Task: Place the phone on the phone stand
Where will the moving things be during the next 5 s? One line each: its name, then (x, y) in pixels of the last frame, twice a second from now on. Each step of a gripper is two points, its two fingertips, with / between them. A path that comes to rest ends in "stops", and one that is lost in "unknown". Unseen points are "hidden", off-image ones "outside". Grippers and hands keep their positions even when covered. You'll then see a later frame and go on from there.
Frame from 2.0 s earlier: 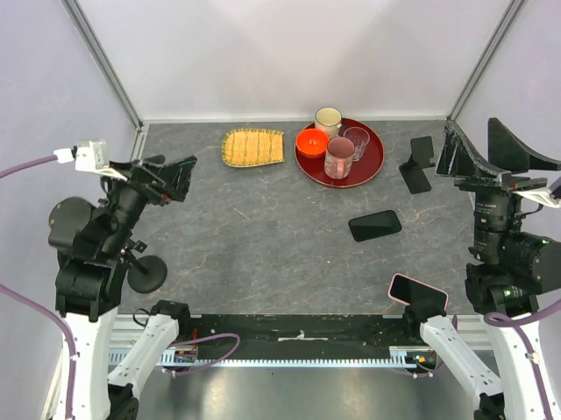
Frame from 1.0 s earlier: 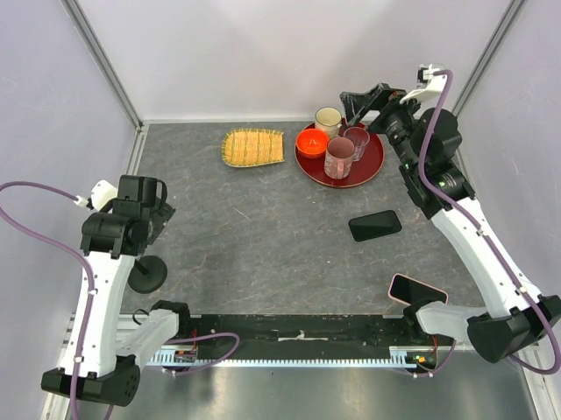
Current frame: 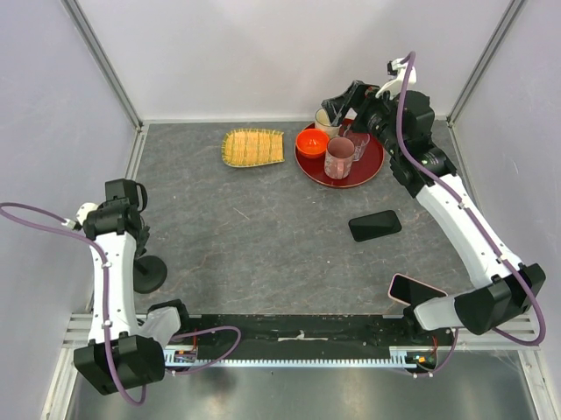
black phone stand with round base: (144, 268) (171, 241) (244, 221) (244, 216) stops
robot's left gripper: (134, 253)/(136, 249) (161, 231)/(165, 227) (234, 207)/(239, 208) (230, 200)/(248, 205) (221, 200)/(241, 206) (210, 186)/(233, 192) stops
robot's right gripper: (326, 102)/(354, 104) (325, 101)/(353, 103) (312, 116)/(339, 111) (313, 121)/(341, 113) (330, 110)/(359, 118) (369, 163)/(390, 185) (380, 203)/(397, 228) (368, 212)/(384, 235) (364, 216)/(378, 239) (368, 213)/(382, 238) (373, 209)/(386, 233)

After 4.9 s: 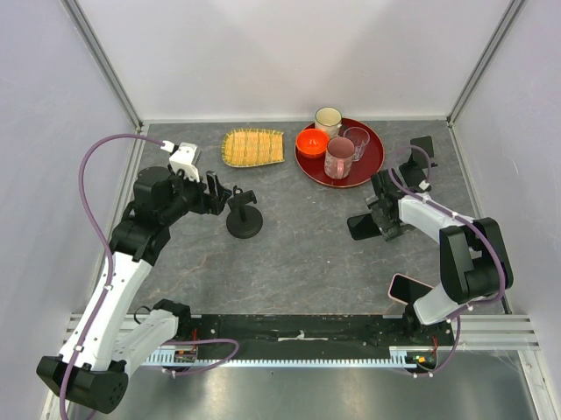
black phone: (373, 224) (372, 223) (371, 222) (367, 226) (331, 211) (288, 235) (273, 247) (274, 247) (276, 253) (278, 259) (282, 266)
robot's left gripper: (207, 185)/(230, 190) (209, 185)/(231, 191) (210, 186)/(232, 191) (210, 186)/(232, 191) (229, 189)/(247, 196) (251, 202)/(263, 205) (252, 215)/(264, 222) (265, 231)/(276, 238) (271, 235)/(271, 235) (270, 248)/(271, 248) (274, 262)/(274, 263)
robot's right gripper: (373, 209)/(386, 234) (369, 206)/(384, 228) (367, 212)/(382, 229) (362, 215)/(381, 229) (320, 207)/(343, 203) (276, 251)/(291, 227) (265, 257)/(281, 232) (266, 255)/(282, 230) (266, 255)/(283, 230) (277, 267)/(294, 236) (282, 283)/(285, 263)

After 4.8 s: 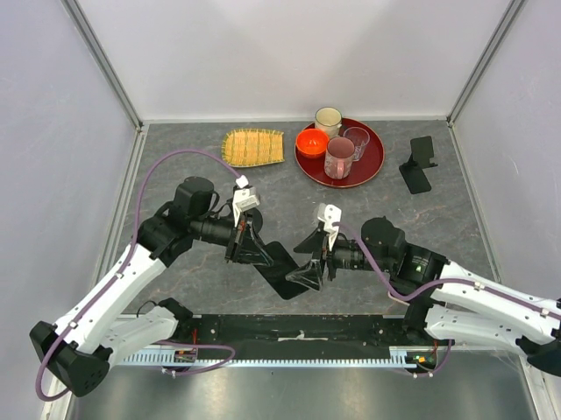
black phone: (281, 270) (284, 255) (286, 237) (286, 231) (287, 229) (285, 240) (280, 256) (280, 257) (282, 251) (299, 210) (300, 153)
robot's left gripper: (273, 260)/(273, 261) (274, 255)/(274, 265) (270, 239)/(276, 256) (278, 247)/(278, 249) (282, 245)/(282, 245) (274, 260)/(274, 261) (268, 272)/(268, 273) (267, 273)/(267, 274) (266, 273)/(266, 274) (240, 221)/(252, 231) (230, 216)/(246, 218)
robot's right gripper: (286, 277)/(292, 251) (278, 271)/(279, 271) (285, 236)/(285, 235) (282, 224)/(283, 224) (280, 221)/(298, 208) (283, 230)/(296, 211) (285, 251)/(288, 236) (284, 251)/(283, 242) (280, 247)/(280, 244) (296, 209)/(299, 207) (301, 148)/(305, 147)

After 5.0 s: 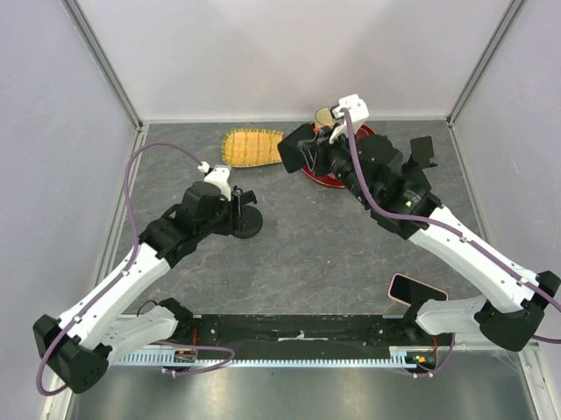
black phone: (300, 147) (308, 153) (313, 161) (305, 176) (299, 183) (297, 186) (299, 189) (277, 216) (260, 238) (250, 244) (246, 235)
black phone stand with round base: (244, 216) (244, 215) (246, 213) (257, 230) (264, 237) (266, 238) (266, 238) (266, 238) (266, 239) stops
robot's left gripper: (231, 216)/(245, 218) (230, 208)/(242, 210) (233, 204)/(236, 205) (243, 213)/(245, 214) (243, 214)/(251, 221) (243, 215)/(249, 219) (247, 219)/(251, 222) stops
robot's right gripper: (303, 141)/(306, 139) (316, 138)/(319, 136) (315, 155)/(318, 153) (303, 173)/(306, 170) (299, 178)/(301, 175) (296, 181)/(298, 178) (298, 184)/(300, 181) (283, 205)/(284, 201) (256, 247)/(254, 243) (245, 250)/(243, 246) (245, 237)/(243, 234)

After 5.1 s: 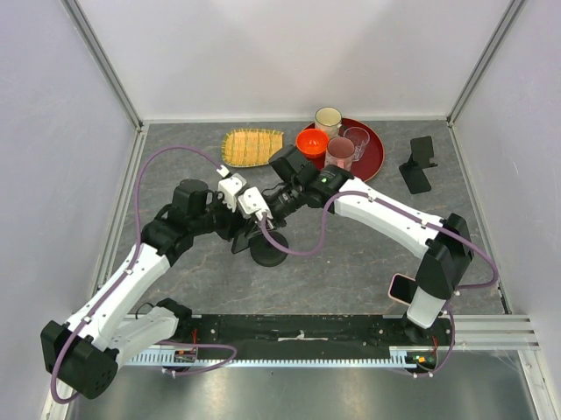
black phone: (247, 234) (247, 231) (244, 220) (243, 215) (248, 208) hidden (284, 192) (287, 194) (292, 195) stops
black phone stand with round base: (267, 242) (261, 239) (249, 232) (247, 231) (252, 227) (286, 211) (290, 210) (293, 210) stops
robot's left gripper: (248, 222)/(249, 222) (241, 219)/(242, 220) (230, 215)/(231, 216) (229, 211)/(230, 212) (224, 212)/(225, 213) (216, 207)/(216, 207) (217, 208)/(217, 208) (227, 212)/(227, 212) (253, 210)/(264, 219) (272, 190)/(285, 204) (278, 185)/(284, 200)
robot's right gripper: (246, 236)/(244, 232) (245, 231)/(245, 227) (245, 222)/(247, 218) (248, 214)/(251, 212) (243, 213)/(246, 211) (274, 186)/(277, 185) (282, 196)/(295, 191) (293, 200)/(310, 191) (304, 201)/(323, 187) (302, 205)/(316, 190) (306, 203)/(319, 188)

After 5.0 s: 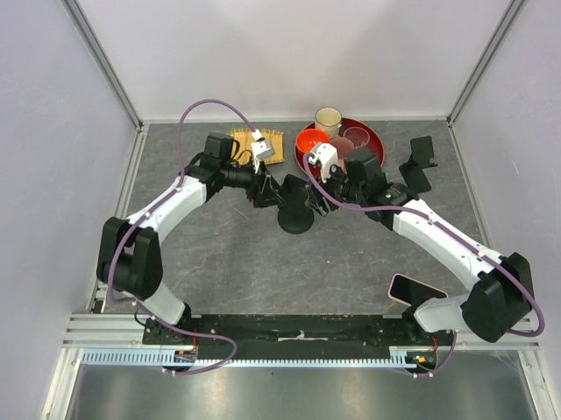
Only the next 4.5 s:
robot's left gripper: (280, 188)/(285, 202) (286, 190)/(288, 200) (288, 196)/(289, 199) (277, 190)/(284, 206) (261, 155)/(279, 175) (270, 183)/(299, 190) (286, 183)/(319, 190) (288, 180)/(320, 186) (289, 179)/(316, 184) (286, 181)/(314, 186)
robot's right gripper: (306, 203)/(319, 188) (305, 205)/(317, 190) (304, 206)/(316, 191) (306, 208)/(320, 191) (323, 188)/(351, 180) (348, 181)/(379, 181) (357, 182)/(389, 182) stops

